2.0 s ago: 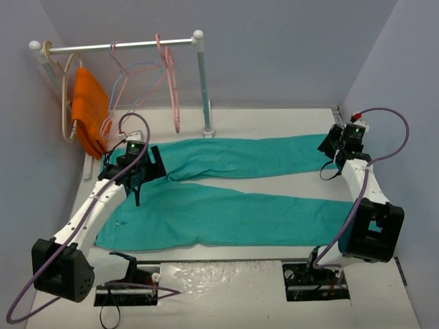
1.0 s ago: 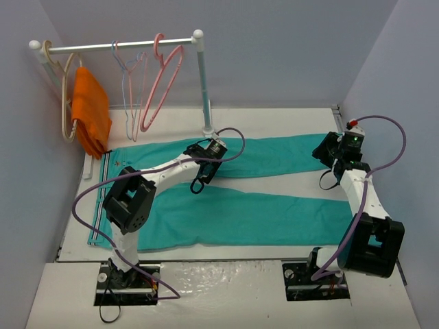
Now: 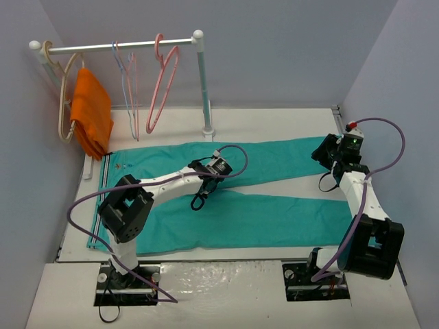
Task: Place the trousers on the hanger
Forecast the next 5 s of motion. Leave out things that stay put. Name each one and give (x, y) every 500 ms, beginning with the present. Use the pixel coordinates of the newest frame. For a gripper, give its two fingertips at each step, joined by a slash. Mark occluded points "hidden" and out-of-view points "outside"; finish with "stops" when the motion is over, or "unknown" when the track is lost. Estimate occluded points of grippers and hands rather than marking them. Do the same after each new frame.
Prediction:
robot's left gripper: (192, 189)/(194, 190) (169, 174)/(191, 180) (134, 199)/(154, 191) (127, 215)/(145, 204) (119, 216)/(138, 203) (135, 208)/(158, 198) (143, 231)/(164, 220) (143, 219)/(164, 208) (137, 206)/(158, 195) (132, 217)/(155, 206) (128, 205)/(151, 194)
robot's right gripper: (313, 153)/(323, 159) (300, 152)/(311, 157) (297, 156)/(308, 160) (302, 155)/(312, 160) (306, 151)/(316, 156) (281, 164)/(296, 169) (272, 204)/(287, 210) (272, 187)/(285, 193) (275, 189)/(289, 195) (273, 196)/(287, 201) (258, 218)/(273, 221)

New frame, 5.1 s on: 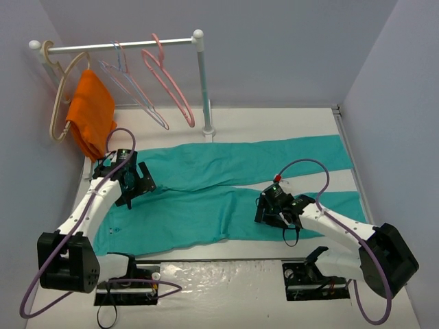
teal trousers: (211, 196) (211, 196) (211, 197) (211, 207) stops
robot's left gripper: (128, 202)/(150, 191) (134, 180)/(155, 171) (135, 193)/(155, 184) (130, 209)/(151, 197) (118, 177)/(135, 160) (125, 170)/(137, 153) (128, 177)/(137, 164) (132, 173)/(133, 172) stops
robot's right gripper: (257, 220)/(272, 224) (274, 162)/(289, 166) (276, 169)/(289, 172) (287, 184)/(300, 189) (291, 171)/(306, 177) (284, 176)/(299, 181) (284, 176)/(299, 181) (286, 164)/(301, 170) (298, 137)/(312, 144) (297, 148)/(311, 154) (304, 150)/(308, 152)

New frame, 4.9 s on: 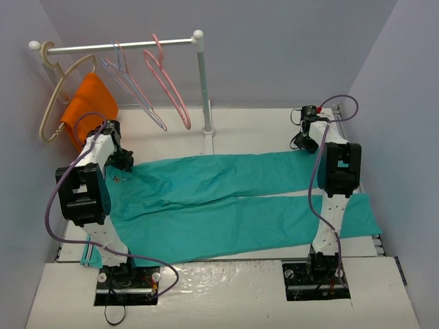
teal trousers: (211, 208) (211, 207) (212, 191) (214, 195) (220, 210) (221, 215) (221, 215) (216, 209) (203, 192) stops
robot's left gripper: (130, 172)/(131, 170) (128, 170)/(129, 168) (123, 145)/(124, 143) (111, 154)/(112, 152) (110, 187)/(111, 185) (100, 226)/(112, 201) (118, 208)/(139, 191) (141, 228)/(161, 214) (121, 213)/(136, 193) (123, 186)/(147, 177) (133, 192)/(158, 188)
robot's right gripper: (302, 149)/(310, 153) (307, 150)/(308, 151) (314, 130)/(316, 131) (328, 136)/(329, 137) (341, 171)/(342, 172) (335, 177)/(344, 191) (302, 182)/(316, 192) (254, 207)/(270, 211) (230, 179)/(245, 181) (263, 139)/(277, 142) (269, 146)/(279, 146)

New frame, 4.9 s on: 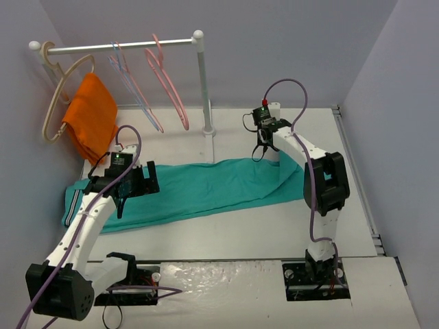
robot's left gripper: (133, 192)/(158, 188) (133, 192)/(157, 188) (133, 192)/(157, 188) (132, 192)/(157, 188) (128, 192)/(154, 187) (128, 192)/(154, 187) (128, 192)/(154, 188) (134, 192)/(159, 189) (175, 201)/(198, 209) (193, 206)/(212, 216) (187, 213)/(206, 219)
robot's right gripper: (268, 143)/(277, 143) (276, 147)/(285, 147) (282, 149)/(285, 149) (284, 142)/(285, 142) (307, 109)/(308, 109) (321, 164)/(322, 165) (343, 162)/(344, 163) (346, 178)/(353, 186) (330, 174)/(338, 181) (317, 182)/(325, 189) (325, 179)/(333, 185)

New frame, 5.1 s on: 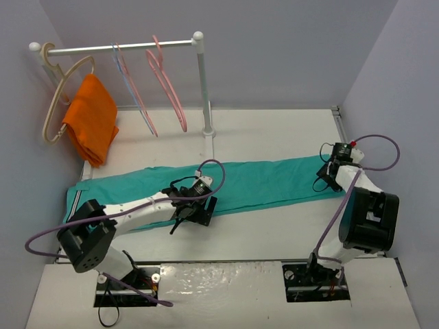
teal trousers: (200, 191) (200, 191) (208, 190) (222, 189) (226, 190) (224, 191) (224, 191) (224, 191) (224, 189) stops
robot's left gripper: (186, 212)/(205, 218) (148, 202)/(170, 197) (149, 215)/(169, 207) (173, 208)/(193, 203) (138, 200)/(153, 186) (124, 218)/(136, 203) (134, 185)/(140, 177) (158, 172)/(158, 171) (157, 171)/(158, 170) (177, 158)/(178, 157) (185, 167)/(187, 166)
robot's right gripper: (322, 176)/(331, 183) (241, 173)/(251, 173) (235, 187)/(245, 187) (273, 189)/(283, 191) (235, 190)/(245, 189) (225, 202)/(232, 201) (231, 201)/(235, 200) (233, 200)/(236, 199) (236, 208)/(239, 207) (218, 199)/(221, 198) (208, 203)/(210, 202)

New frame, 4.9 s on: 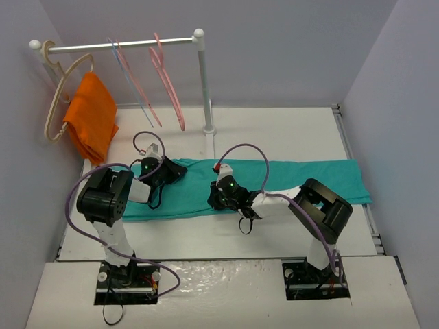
teal trousers: (226, 188) (226, 188) (226, 188) (226, 188) (226, 188) (222, 188) (213, 188) (207, 188) stops
robot's left gripper: (184, 170)/(186, 169) (185, 161)/(187, 160) (161, 161)/(164, 159) (135, 179)/(149, 170) (144, 187)/(165, 181) (151, 199)/(171, 191) (126, 210)/(144, 197) (130, 196)/(151, 184) (131, 193)/(156, 187) stops
robot's right gripper: (208, 202)/(210, 202) (220, 209)/(222, 208) (232, 196)/(235, 196) (258, 188)/(270, 189) (250, 189)/(264, 189) (243, 192)/(260, 189) (226, 188)/(242, 185) (261, 163)/(281, 167) (327, 178)/(346, 196) (332, 184)/(347, 203) (335, 179)/(348, 194)

